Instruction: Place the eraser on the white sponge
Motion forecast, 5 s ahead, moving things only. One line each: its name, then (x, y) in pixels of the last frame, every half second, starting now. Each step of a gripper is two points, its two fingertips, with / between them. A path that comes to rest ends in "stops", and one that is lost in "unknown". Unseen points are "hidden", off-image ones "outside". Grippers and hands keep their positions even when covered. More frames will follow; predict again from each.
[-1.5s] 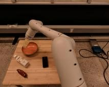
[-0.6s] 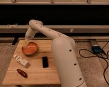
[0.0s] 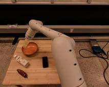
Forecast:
robot's right gripper: (24, 48)/(25, 39) (24, 48)/(25, 39) (24, 48)/(25, 39) (24, 50)/(23, 41) (31, 55)/(28, 45) (40, 56)/(36, 47) (44, 61)/(38, 52) (45, 61)/(38, 53) (45, 61)/(38, 54) (47, 62)/(38, 56) (47, 63)/(37, 59)

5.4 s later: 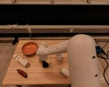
black eraser: (45, 62) (44, 62) (43, 62) (41, 65) (46, 72) (55, 73) (61, 73) (63, 73) (64, 73) (64, 72) (63, 73)
robot's right gripper: (48, 63)/(38, 60) (46, 63)/(40, 61) (44, 62)/(42, 62) (41, 65)/(41, 65) (46, 71)/(45, 71) (56, 73)/(55, 73) (61, 73)/(61, 72) (64, 75)/(62, 72) (68, 77)/(62, 68) (69, 78)/(61, 67) (68, 77)/(61, 66)

